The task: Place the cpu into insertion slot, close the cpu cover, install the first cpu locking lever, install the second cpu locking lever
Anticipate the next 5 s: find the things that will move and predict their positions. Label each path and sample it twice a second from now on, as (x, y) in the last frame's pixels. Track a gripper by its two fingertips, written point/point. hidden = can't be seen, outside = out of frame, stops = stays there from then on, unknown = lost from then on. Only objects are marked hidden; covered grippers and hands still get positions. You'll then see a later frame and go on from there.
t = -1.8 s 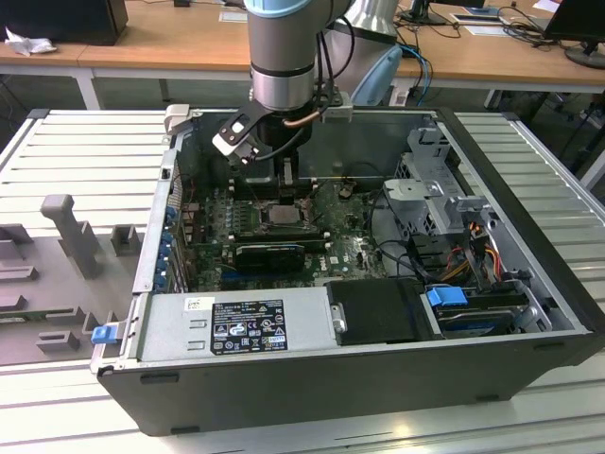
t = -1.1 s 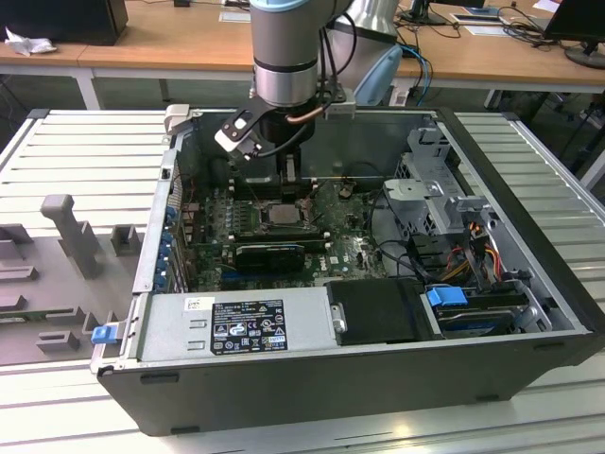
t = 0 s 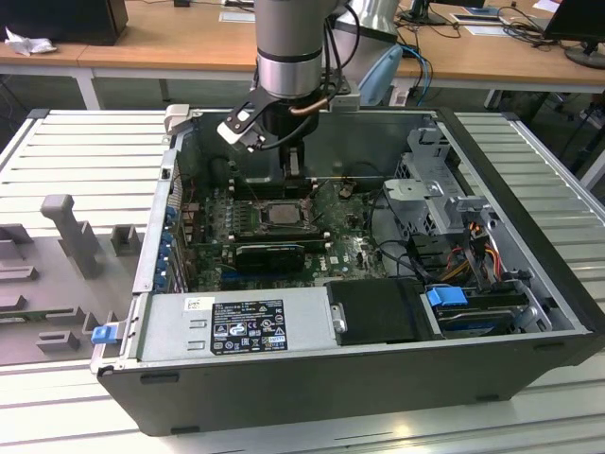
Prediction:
gripper: (292, 197)/(292, 197) (295, 196)/(295, 196) (299, 192)/(299, 192) (304, 188)/(304, 188) (320, 188)/(320, 188) (332, 188)/(332, 187) (343, 188)/(343, 188) (343, 193)/(343, 192) (337, 193)/(337, 193) stops

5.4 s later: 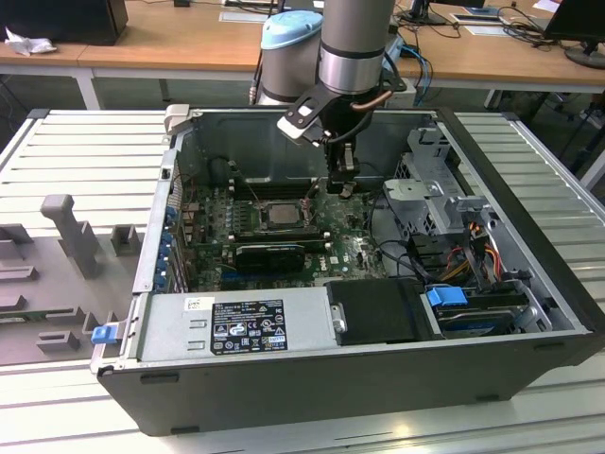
metal cpu socket cover: (316, 200) (315, 199) (314, 199) (313, 199) (313, 199) (312, 199) (311, 198) (309, 198) (307, 197) (292, 209) (285, 215)
gripper: (334, 193)/(334, 193) (333, 193)/(333, 193) (332, 193)/(332, 193) (332, 193)/(332, 193) (331, 193)/(331, 193) (331, 193)/(330, 193) (330, 193)/(329, 193) (326, 193)/(326, 193) (321, 193)/(321, 193) (310, 193)/(310, 193) (304, 197)/(304, 197)

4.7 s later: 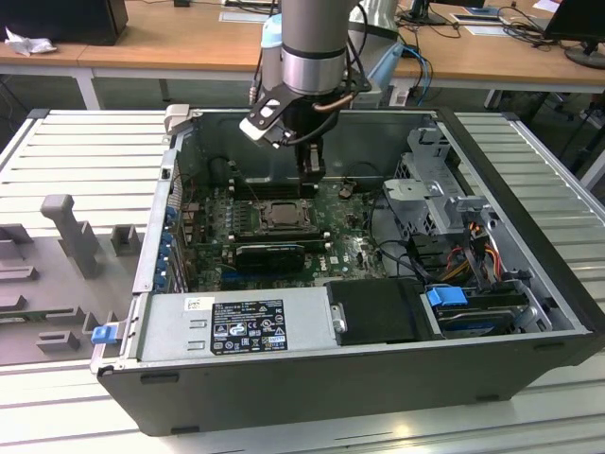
gripper: (307, 194)/(307, 194) (302, 199)/(302, 199) (291, 204)/(291, 204) (286, 204)/(286, 204) (285, 204)/(285, 204) (285, 194)/(285, 193) (286, 180)/(286, 180) (286, 169)/(286, 169) stops

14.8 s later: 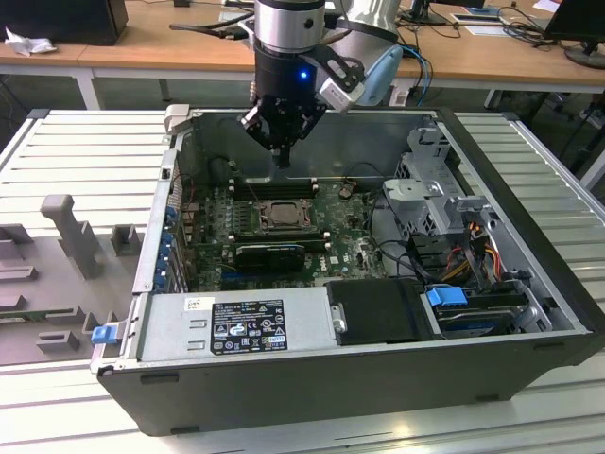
gripper: (282, 167)/(281, 167) (281, 167)/(280, 167) (281, 168)/(280, 168) (281, 170)/(281, 170) (282, 171)/(281, 171) (282, 172)/(282, 172) (282, 173)/(282, 173) (282, 173)/(281, 173) (278, 173)/(278, 173) (276, 176)/(275, 176) (266, 181)/(266, 181)

